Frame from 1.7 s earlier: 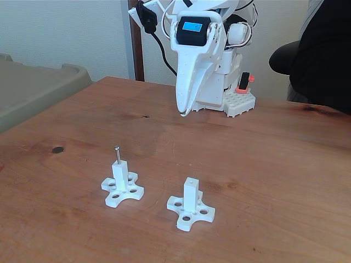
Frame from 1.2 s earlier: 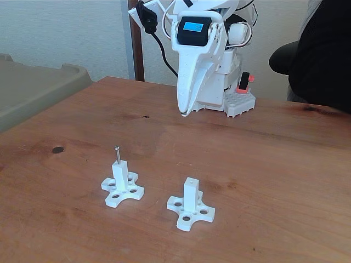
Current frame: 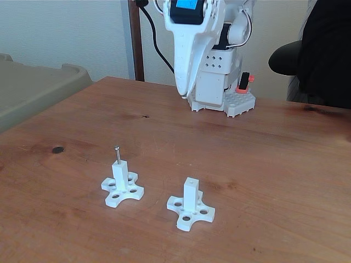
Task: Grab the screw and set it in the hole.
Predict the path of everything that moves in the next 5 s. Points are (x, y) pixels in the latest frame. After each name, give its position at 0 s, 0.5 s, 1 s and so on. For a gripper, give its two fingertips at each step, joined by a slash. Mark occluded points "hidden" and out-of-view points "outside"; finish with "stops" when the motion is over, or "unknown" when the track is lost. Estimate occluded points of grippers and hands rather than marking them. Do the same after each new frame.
gripper: (183, 95)/(183, 95) (148, 88)/(143, 88) (129, 94)/(121, 95) (114, 116)/(103, 118) (118, 129)/(106, 133) (120, 132)/(107, 138) (121, 141)/(107, 147) (120, 140)/(104, 148) (122, 142)/(106, 150) (125, 147)/(109, 156) (124, 149)/(108, 158)

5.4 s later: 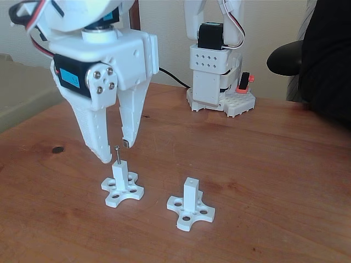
silver screw: (118, 156) (118, 156) (118, 156) (118, 156) (118, 156) (118, 156) (118, 155) (118, 155) (135, 153) (163, 148) (191, 144)
gripper: (124, 151)/(109, 160) (124, 153)/(109, 163) (124, 153)/(110, 162) (122, 154)/(109, 162) (121, 157)/(109, 164) (121, 156)/(114, 161) (118, 158)/(113, 161) (118, 158)/(116, 159) (110, 150)/(109, 151) (176, 122)/(175, 123) (198, 140)/(198, 140)

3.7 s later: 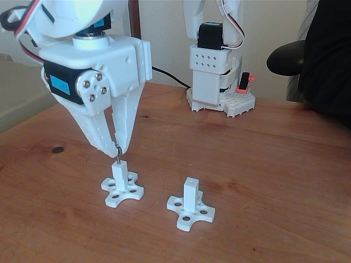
silver screw: (118, 155) (146, 151) (174, 147) (196, 145) (196, 155) (195, 166) (194, 168) (194, 171) stops
gripper: (114, 156)/(112, 157) (134, 139)/(132, 140) (192, 129)/(191, 129) (198, 144)/(198, 145) (198, 159)/(197, 160) (197, 166)/(197, 168) (196, 167)/(196, 168) (197, 170)/(196, 171) (194, 172)/(193, 173) (192, 172)/(192, 173) (197, 173)/(196, 174)

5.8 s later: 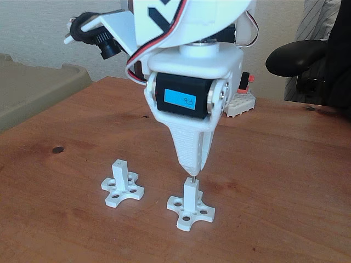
gripper: (197, 173)/(196, 174) (197, 173)/(196, 174) (192, 172)/(191, 173) (194, 173)/(193, 174) (195, 175)/(194, 176) (195, 173)/(194, 174) (195, 173)/(194, 174) (195, 176)/(194, 177) (195, 176)/(194, 178) (196, 173)/(191, 182) (195, 168)/(188, 180)

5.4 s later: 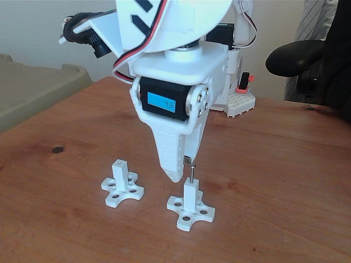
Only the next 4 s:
gripper: (187, 167)/(179, 178) (173, 147)/(165, 153) (179, 116)/(179, 116) (193, 115)/(193, 115) (187, 121)/(187, 121) (181, 112)/(181, 112) (174, 110)/(174, 110) stops

